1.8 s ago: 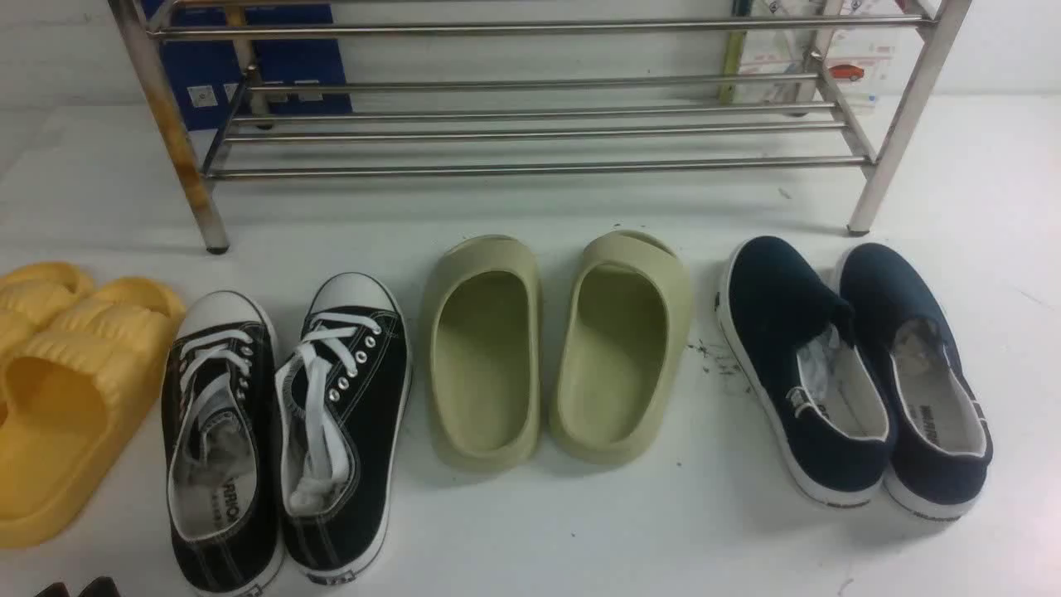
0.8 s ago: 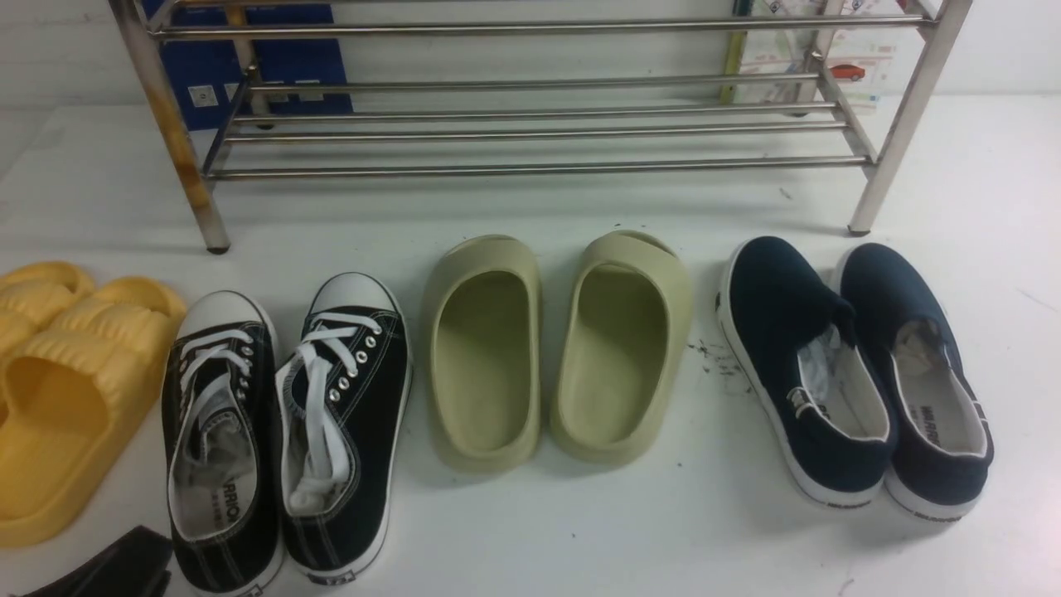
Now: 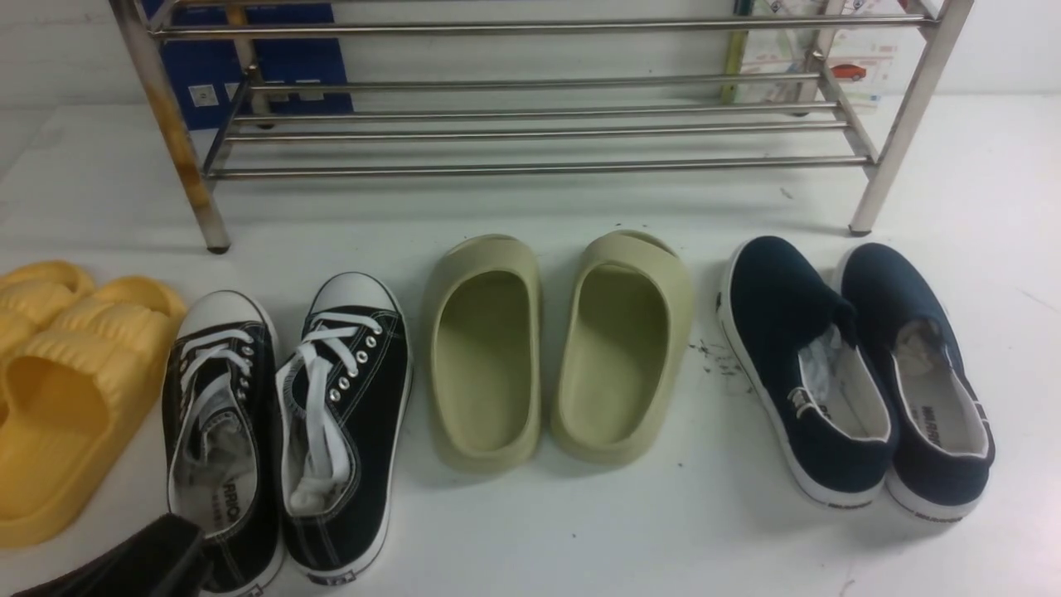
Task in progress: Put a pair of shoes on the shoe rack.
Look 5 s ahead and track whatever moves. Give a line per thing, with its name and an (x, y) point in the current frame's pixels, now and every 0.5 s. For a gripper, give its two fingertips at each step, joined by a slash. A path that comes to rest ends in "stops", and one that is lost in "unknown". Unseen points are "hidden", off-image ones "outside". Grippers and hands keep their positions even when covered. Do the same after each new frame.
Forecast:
black lace-up sneaker: (222, 441) (222, 441) (222, 441) (226, 432) (246, 384) (265, 336) (279, 261) (288, 164) (309, 142) (318, 139) (323, 138)
robot's left gripper: (186, 568)/(176, 539) (93, 504)/(93, 504) (42, 550)/(43, 550) (129, 509)/(216, 487) (187, 517)/(204, 513) (123, 444)/(123, 444) (208, 293)/(208, 293) (236, 201)/(236, 201) (270, 166)/(270, 166) (272, 165)/(275, 164) (245, 131)/(288, 119)

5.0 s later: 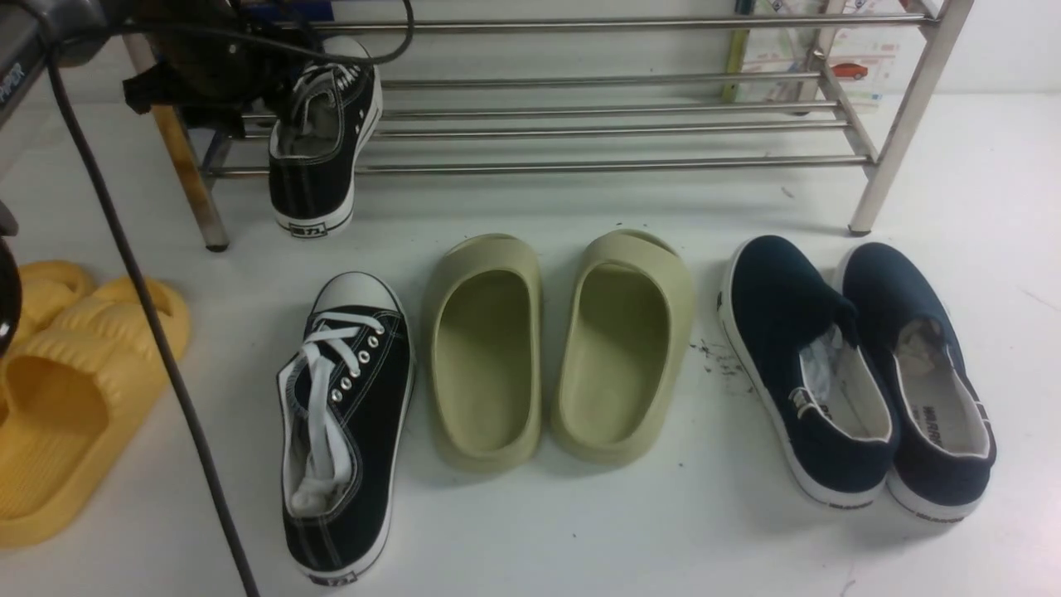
black lace-up sneaker: (345, 429) (345, 429) (345, 429) (345, 429) (345, 429) (345, 429) (345, 429) (345, 429) (345, 429) (333, 420) (344, 359)
robot's left gripper: (245, 131)/(288, 119) (207, 115)/(221, 113) (307, 278)/(307, 278) (308, 220)/(308, 220) (304, 195)/(304, 195) (253, 125)/(253, 125) (200, 277)/(200, 277) (283, 445)/(283, 446) (245, 451)/(302, 450) (285, 476)/(312, 476) (263, 362)/(263, 362)

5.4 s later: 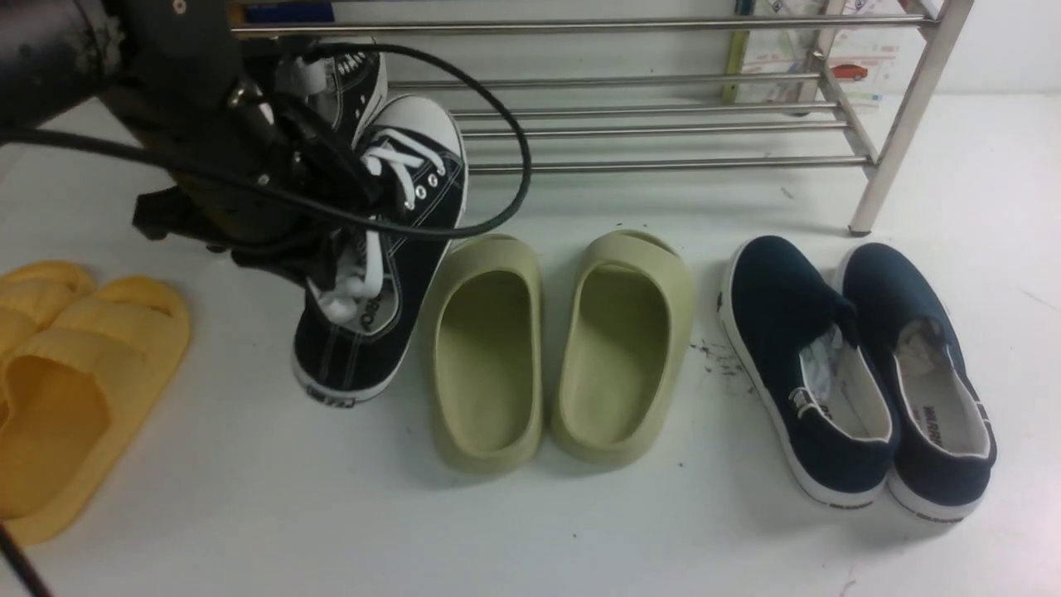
black lace-up sneaker: (381, 252) (414, 151) (419, 138) (422, 124) (417, 128) (416, 132) (416, 134) (417, 134) (420, 128) (420, 123) (421, 119)
robot's left gripper: (320, 275)/(320, 275) (383, 172)/(383, 172) (395, 161)/(395, 161) (390, 147)/(391, 147) (372, 134)/(405, 126) (339, 77)/(373, 71) (305, 95)/(307, 95) (388, 242)/(389, 242) (403, 182)/(404, 182) (402, 161)/(403, 161) (344, 62)/(346, 62)

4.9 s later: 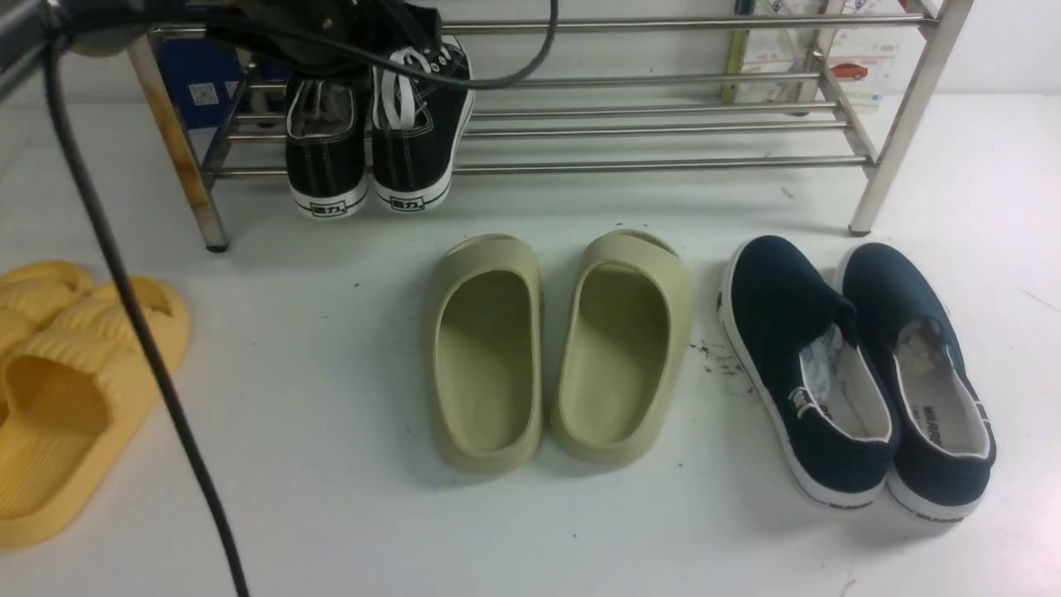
robot's left gripper: (361, 74)/(363, 74) (326, 204)/(329, 204) (324, 204)/(324, 204) (276, 179)/(277, 179) (79, 302)/(82, 302) outside outside outside outside stops

